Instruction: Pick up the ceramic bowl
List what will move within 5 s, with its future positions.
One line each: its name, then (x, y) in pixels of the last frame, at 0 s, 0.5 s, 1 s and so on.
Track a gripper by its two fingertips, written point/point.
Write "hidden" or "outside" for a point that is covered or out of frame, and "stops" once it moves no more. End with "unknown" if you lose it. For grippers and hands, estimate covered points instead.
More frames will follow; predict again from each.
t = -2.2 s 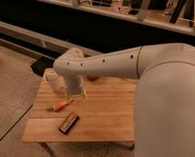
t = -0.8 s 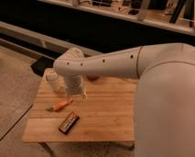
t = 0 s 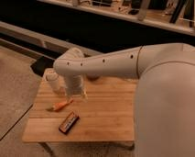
robot gripper: (68, 103)/(86, 101) (68, 103)/(86, 101) (68, 103)/(86, 101) (68, 103)/(86, 101) (68, 103)/(86, 101) (69, 102)/(86, 101) (72, 99)/(89, 98) (78, 91)/(94, 90) (84, 80)/(98, 81) (89, 74)/(102, 74) (92, 72)/(105, 73)

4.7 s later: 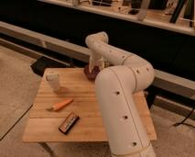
dark maroon ceramic bowl: (93, 72) (93, 72) (93, 72) (91, 73) (88, 75) stops
robot gripper: (90, 72)/(103, 72) (93, 73)/(105, 73) (94, 75)/(102, 75) (95, 77)/(100, 77) (96, 79)/(98, 78) stops

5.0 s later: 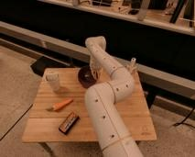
dark maroon ceramic bowl: (87, 77) (87, 77) (87, 77) (87, 77) (87, 77) (87, 77) (87, 75) (82, 63) (81, 69) (82, 73) (82, 73)
robot gripper: (96, 79)/(98, 79) (96, 79)/(98, 79) (96, 79)/(98, 79) (96, 79)/(98, 79) (96, 79)/(98, 79) (96, 79)/(98, 79) (95, 76)/(97, 75) (90, 62)/(93, 61) (90, 67)/(93, 66) (91, 70)/(94, 69) (91, 70)/(94, 69)

